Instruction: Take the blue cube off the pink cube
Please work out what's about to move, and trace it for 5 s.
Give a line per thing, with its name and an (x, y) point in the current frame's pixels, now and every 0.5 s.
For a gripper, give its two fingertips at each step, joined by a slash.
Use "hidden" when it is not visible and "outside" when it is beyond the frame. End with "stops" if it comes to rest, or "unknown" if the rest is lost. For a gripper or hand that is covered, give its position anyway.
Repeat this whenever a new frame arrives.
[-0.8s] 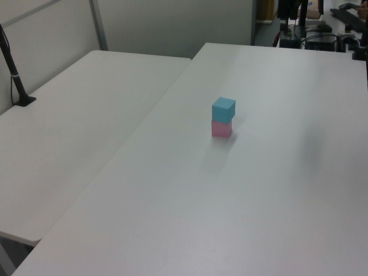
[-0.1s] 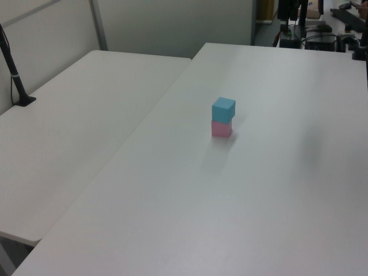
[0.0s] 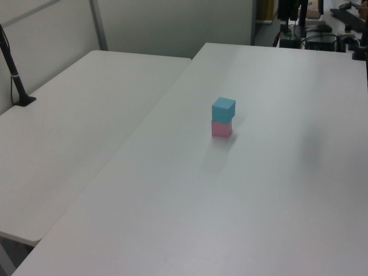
blue cube: (224, 110) (224, 110) (224, 110) (224, 110) (224, 110) (223, 110) (230, 100) (252, 91) (273, 103) (279, 112) (279, 114)
gripper: (293, 21)/(284, 32) (292, 23)/(286, 34) (272, 48)/(270, 59) (246, 85)/(237, 96) (237, 101)/(225, 111) (232, 106)/(222, 115) (227, 98)/(220, 104) (258, 82)/(255, 90) (282, 99)/(282, 106) (282, 108)/(282, 116) (283, 103)/(283, 116)

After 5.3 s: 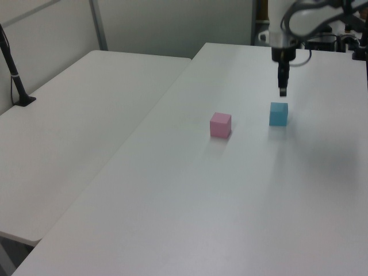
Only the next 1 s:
gripper: (285, 87)/(284, 99) (292, 40)/(285, 48) (291, 28)/(283, 37)

